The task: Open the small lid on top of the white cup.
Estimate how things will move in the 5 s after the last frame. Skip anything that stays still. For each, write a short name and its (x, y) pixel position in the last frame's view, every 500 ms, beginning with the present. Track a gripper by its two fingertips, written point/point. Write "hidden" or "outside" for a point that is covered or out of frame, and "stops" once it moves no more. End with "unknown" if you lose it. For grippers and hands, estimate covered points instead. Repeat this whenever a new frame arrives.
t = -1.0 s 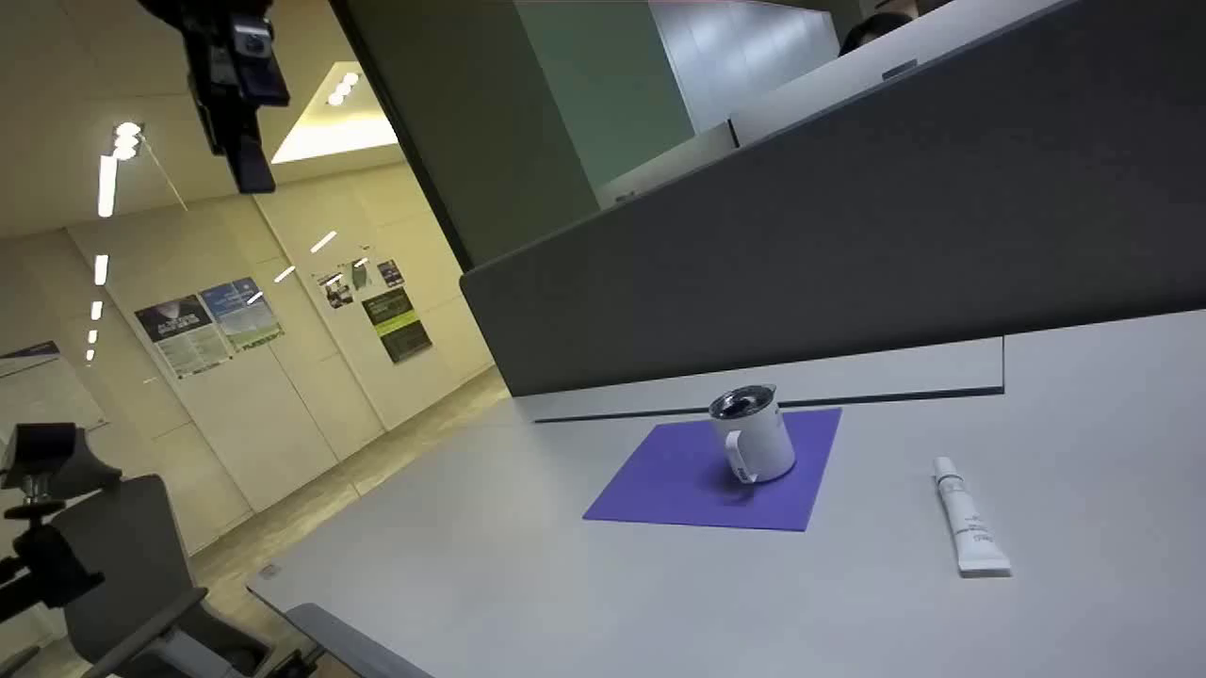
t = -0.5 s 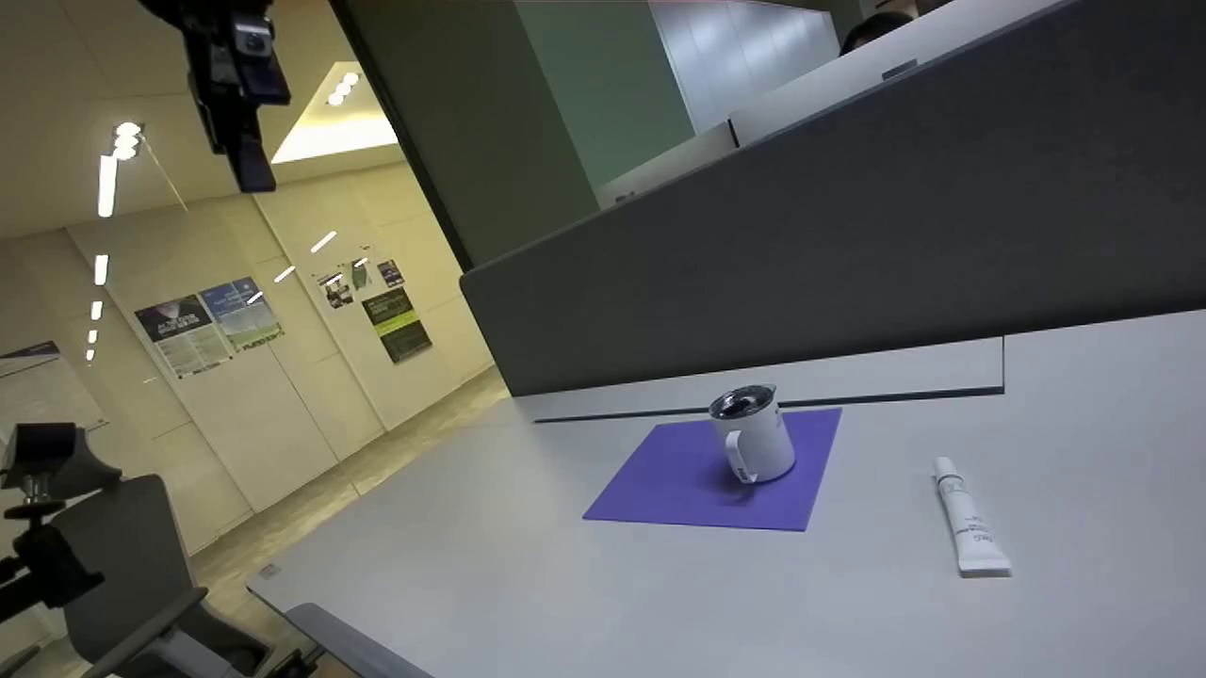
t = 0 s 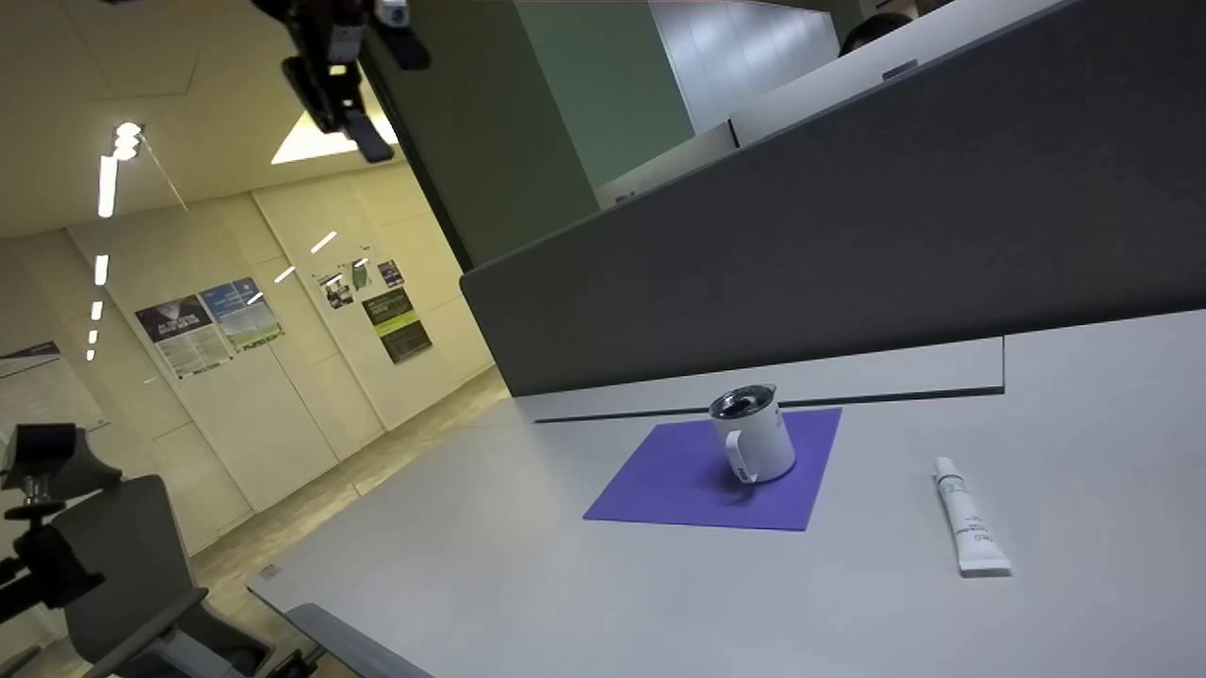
black robot gripper: (381, 158)/(415, 66) (605, 178)/(673, 115) (671, 182)/(721, 142) (726, 186)/(753, 166) (730, 193)/(751, 178) (727, 233)/(736, 228) (719, 301)/(727, 298) (730, 355)/(737, 351) (741, 387)/(749, 383) stops

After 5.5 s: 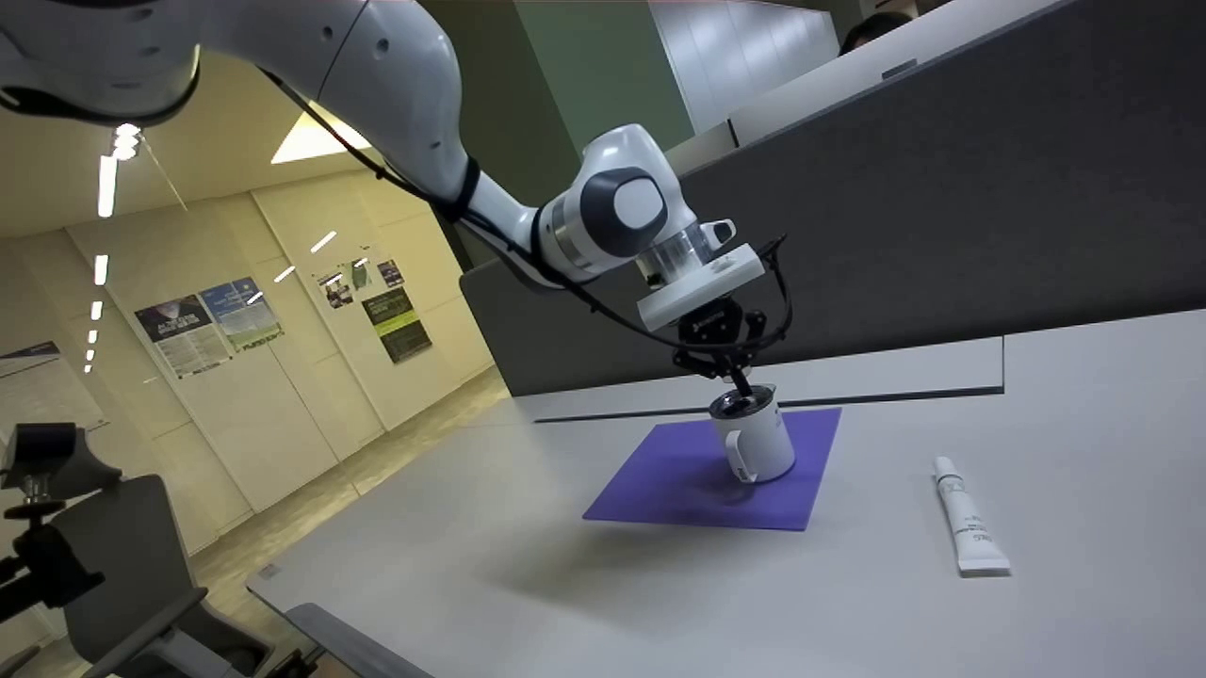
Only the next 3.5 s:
black robot gripper: (744, 397)/(752, 394) (742, 401)/(750, 398) (742, 403)/(750, 399) (742, 401)/(750, 398) (738, 403)/(746, 400) (736, 405)/(744, 402) (734, 399)/(742, 395) (733, 375)/(742, 371)

